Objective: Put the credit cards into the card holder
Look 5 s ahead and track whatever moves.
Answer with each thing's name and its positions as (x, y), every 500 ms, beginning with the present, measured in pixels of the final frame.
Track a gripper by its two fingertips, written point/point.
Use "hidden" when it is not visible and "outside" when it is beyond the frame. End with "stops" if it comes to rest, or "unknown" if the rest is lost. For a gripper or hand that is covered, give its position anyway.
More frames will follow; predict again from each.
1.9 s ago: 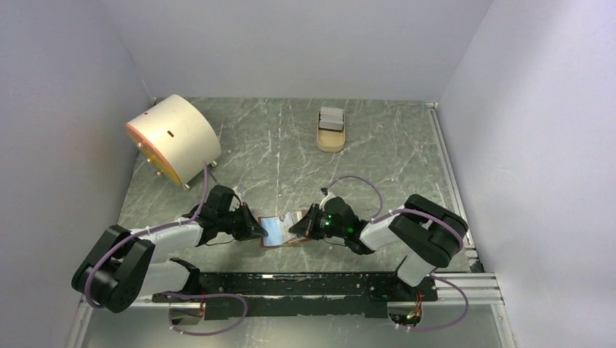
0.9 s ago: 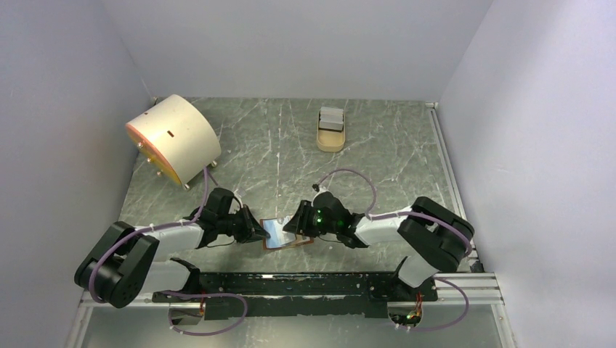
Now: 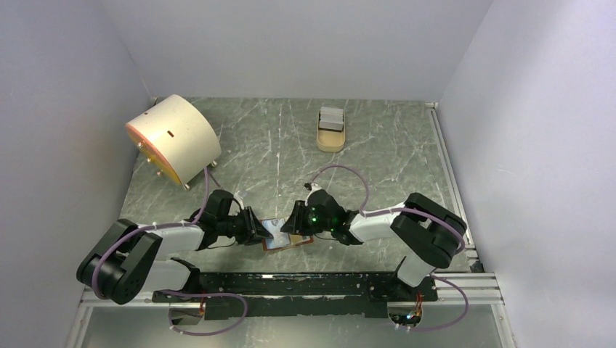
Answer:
robot's left gripper: (269, 239)/(272, 237) (270, 239)/(273, 236) (269, 238)/(273, 234) (271, 233)/(271, 232) (273, 228)/(273, 228) (275, 228)/(275, 228) (275, 229)/(277, 228) (270, 219)/(270, 219) (273, 221)/(274, 220) (276, 222)/(276, 222) (277, 228)/(278, 228)
robot's right gripper: (281, 229)/(287, 229) (277, 231)/(281, 231) (282, 228)/(286, 228) (289, 228)/(293, 228) (287, 227)/(291, 227) (286, 227)/(289, 227) (285, 227)/(288, 227) (288, 227)/(292, 227) (285, 227)/(289, 226) (300, 218)/(311, 217) (317, 154)/(333, 150)

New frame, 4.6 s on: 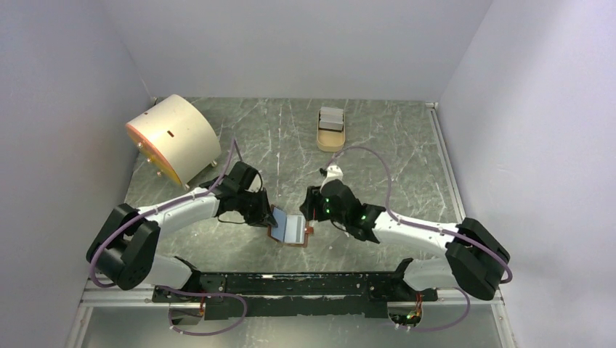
robot's right gripper: (302, 207)/(314, 205) (324, 146)/(339, 141) (329, 125)/(340, 114) (327, 128)/(334, 115) (330, 125)/(334, 115) (330, 124)/(334, 115) (330, 122)/(334, 116) (332, 121)/(335, 114) (334, 120)/(336, 116) stops

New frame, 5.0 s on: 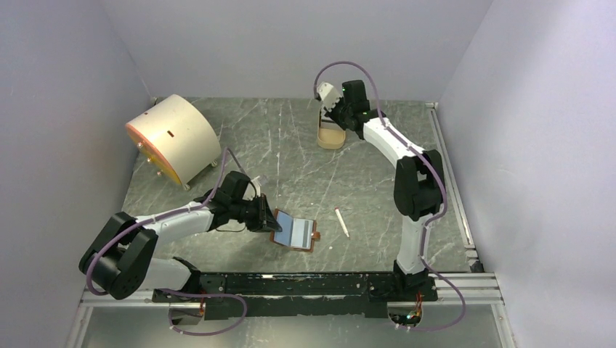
grey card with black stripe: (330, 119) (319, 142) (305, 189) (295, 203) (292, 210) (292, 215) (290, 219) (285, 222) stops
robot's left gripper: (281, 229)/(281, 229) (280, 218)/(281, 217) (276, 223)/(280, 221) (269, 226)/(271, 224) (267, 227)/(268, 227) (267, 228)/(268, 228) (266, 229)/(268, 229) (267, 230)/(268, 229) (268, 229)/(272, 227) stops
robot's right gripper: (337, 118)/(337, 118) (319, 144)/(319, 144) (308, 188)/(308, 188) (299, 204)/(299, 204) (296, 210)/(296, 210) (296, 215)/(296, 215) (295, 219)/(295, 219) (289, 219)/(289, 219) (289, 216)/(294, 217) (286, 215)/(293, 216) (281, 215)/(287, 216)

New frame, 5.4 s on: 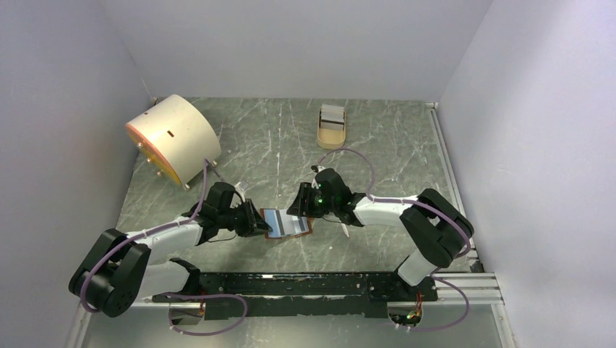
robot's right gripper: (288, 212)/(296, 213) (279, 217)/(288, 218) (277, 220)/(284, 222) (282, 217)/(290, 218) (273, 221)/(281, 223) (276, 226)/(280, 227) (283, 221)/(288, 221) stops

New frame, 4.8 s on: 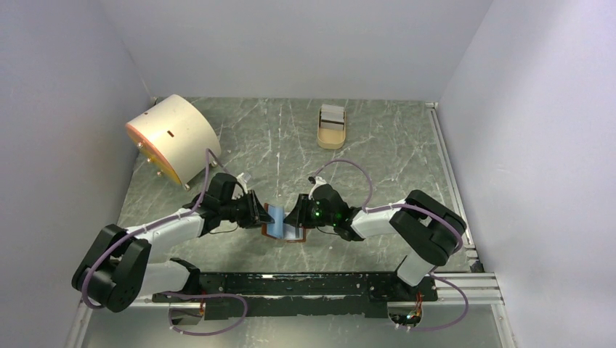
robot's right gripper: (285, 220)/(291, 220) (291, 218)/(299, 218) (299, 208)/(309, 208) (281, 222)/(287, 221) (283, 214)/(294, 212) (326, 145)/(342, 143) (338, 129)/(351, 119) (335, 132)/(343, 116) (334, 131)/(339, 115) (332, 125)/(335, 111) (331, 119)/(335, 107)

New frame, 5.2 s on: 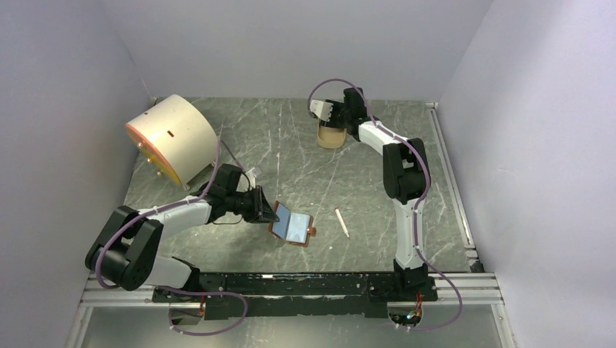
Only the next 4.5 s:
grey card with black stripe: hidden hidden hidden (332, 118) (328, 116) (285, 171) (292, 198) (289, 208) (287, 214) (286, 220)
robot's left gripper: (277, 220)/(279, 219) (278, 221)/(280, 220) (278, 220)/(280, 220) (277, 220)/(279, 219) (276, 219)/(277, 218) (273, 218)/(275, 217) (270, 222)/(272, 220) (263, 227)/(267, 224) (259, 231)/(263, 229) (259, 229)/(259, 229)
robot's right gripper: (333, 119)/(335, 109) (334, 118)/(334, 117) (334, 121)/(334, 120) (338, 117)/(338, 117) (326, 118)/(326, 118) (289, 168)/(289, 168) (299, 197)/(299, 197) (294, 205)/(294, 205) (291, 210)/(291, 210) (291, 217)/(291, 217)

